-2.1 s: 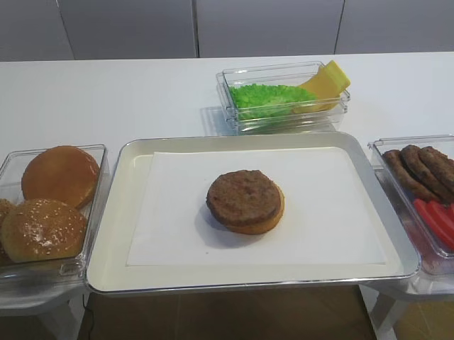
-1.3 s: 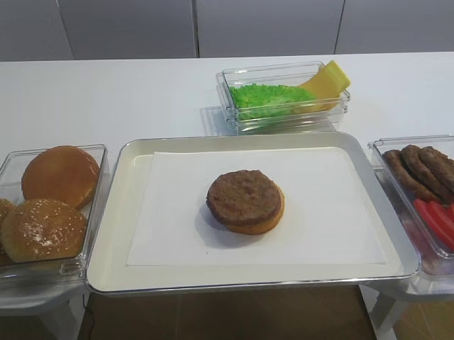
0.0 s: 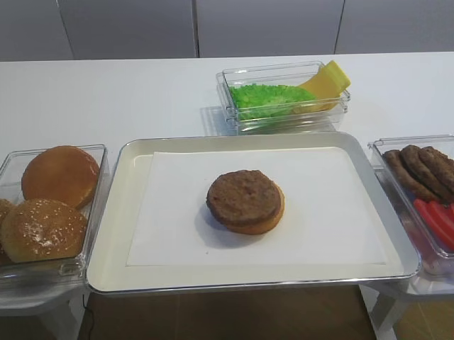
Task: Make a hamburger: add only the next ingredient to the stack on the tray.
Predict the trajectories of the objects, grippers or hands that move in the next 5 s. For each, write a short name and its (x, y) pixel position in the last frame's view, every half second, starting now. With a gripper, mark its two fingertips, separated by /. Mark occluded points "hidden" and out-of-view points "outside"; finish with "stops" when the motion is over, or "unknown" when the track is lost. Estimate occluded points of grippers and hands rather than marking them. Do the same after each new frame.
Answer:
yellow cheese slice: (326, 84) (326, 84) (326, 84) (326, 84) (326, 84) (326, 84) (330, 77) (338, 63) (347, 50) (329, 66) (287, 110)
robot's right gripper: outside outside outside (366, 46)/(390, 51) (339, 73)/(360, 76) (341, 79)/(348, 80) (344, 80)/(345, 80) (348, 63)/(349, 63) (355, 44)/(356, 44) outside (333, 55)/(333, 55)

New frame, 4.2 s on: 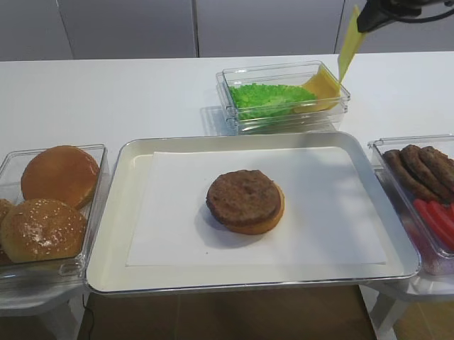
yellow cheese slice: (350, 43) (309, 87) (267, 131) (241, 164) (236, 184) (239, 191) (244, 196) (248, 196) (246, 197) (247, 196) (250, 196)
robot's right gripper: (364, 21)/(365, 21) (367, 3)/(368, 3) (296, 100)/(297, 100) (226, 142)/(227, 142) (240, 161)/(240, 161) (252, 174)/(252, 173) (265, 184)/(265, 183) (276, 187)/(276, 187) (269, 191)/(269, 191) (261, 194)/(278, 189) (283, 191)/(318, 174)

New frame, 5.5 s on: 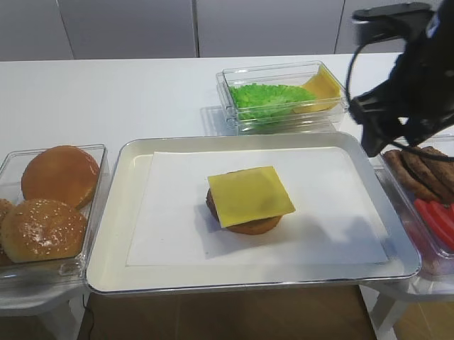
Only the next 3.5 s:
robot's right gripper: (375, 148)/(410, 139) outside outside outside outside stops

